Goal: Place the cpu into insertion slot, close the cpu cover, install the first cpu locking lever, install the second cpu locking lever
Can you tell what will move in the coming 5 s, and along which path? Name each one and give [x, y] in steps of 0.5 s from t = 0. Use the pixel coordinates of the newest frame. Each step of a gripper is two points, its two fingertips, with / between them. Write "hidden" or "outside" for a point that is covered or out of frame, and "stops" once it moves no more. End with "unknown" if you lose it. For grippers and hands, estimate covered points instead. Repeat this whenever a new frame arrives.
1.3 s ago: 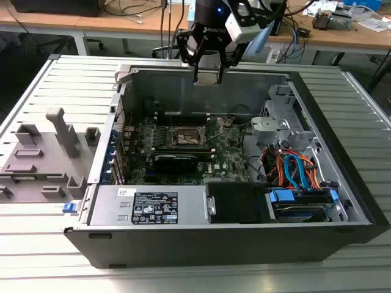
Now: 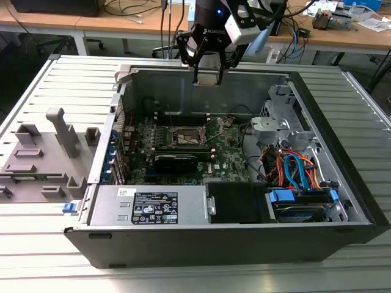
silver square CPU: [207, 79] [207, 81] [207, 82] [206, 84] [206, 85] [206, 86] [205, 87] [204, 87] [203, 87] [203, 90] [203, 92]
gripper: [217, 84]/[196, 83] [217, 83]/[196, 82] [216, 83]/[196, 81] [216, 83]/[196, 82] [215, 90]/[196, 89] [215, 90]/[196, 89] [215, 91]/[196, 90] [213, 90]/[194, 90] [213, 91]/[194, 90] [212, 99]/[193, 98] [212, 100]/[193, 99]

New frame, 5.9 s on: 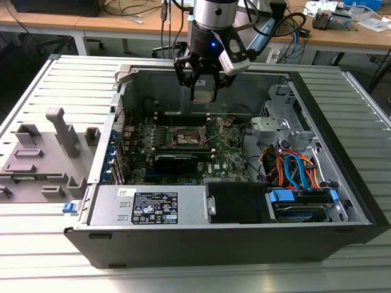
silver square CPU: [203, 97] [203, 99] [202, 102] [202, 102] [202, 103] [202, 105] [202, 105] stops
gripper: [212, 100]/[193, 99] [212, 101]/[193, 100] [211, 103]/[193, 103] [211, 106]/[193, 105] [211, 106]/[192, 106] [210, 108]/[192, 108] [210, 109]/[192, 108] stops

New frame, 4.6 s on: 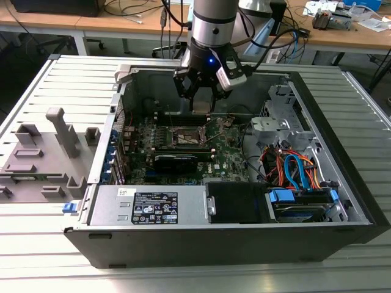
silver square CPU: [201, 107] [201, 109] [200, 110] [199, 111] [199, 111] [198, 111] [198, 112] stops
gripper: [210, 111]/[192, 110] [209, 112]/[191, 111] [208, 113]/[190, 113] [207, 114]/[189, 114] [207, 114]/[189, 114] [207, 115]/[189, 114] [207, 116]/[189, 115] stops

